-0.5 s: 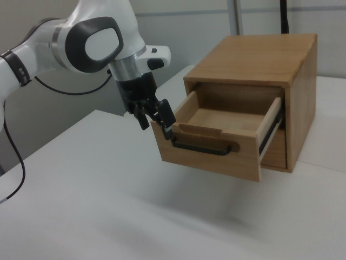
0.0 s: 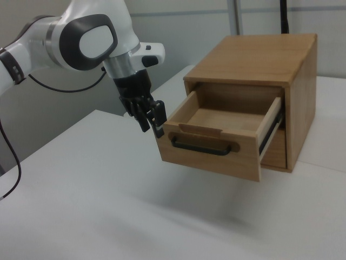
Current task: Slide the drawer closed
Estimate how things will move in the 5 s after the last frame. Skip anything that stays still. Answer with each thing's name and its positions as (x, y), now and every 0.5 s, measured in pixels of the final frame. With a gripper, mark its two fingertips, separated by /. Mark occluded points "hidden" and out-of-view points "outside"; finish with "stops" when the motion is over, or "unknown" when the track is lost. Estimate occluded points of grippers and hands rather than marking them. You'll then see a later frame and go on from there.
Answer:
wooden drawer with black handle: (222, 128) (225, 124) (228, 120) (233, 113) (245, 97) (248, 91) stops
gripper: (161, 136)/(148, 130) (162, 149)/(161, 149) (178, 150)/(178, 150) (194, 130)/(194, 130) (215, 110)/(215, 110) (219, 104)/(219, 104) (201, 102)/(201, 102) (160, 110)/(160, 110) (153, 129)/(143, 126) (155, 129)/(134, 123) (154, 131)/(132, 125)

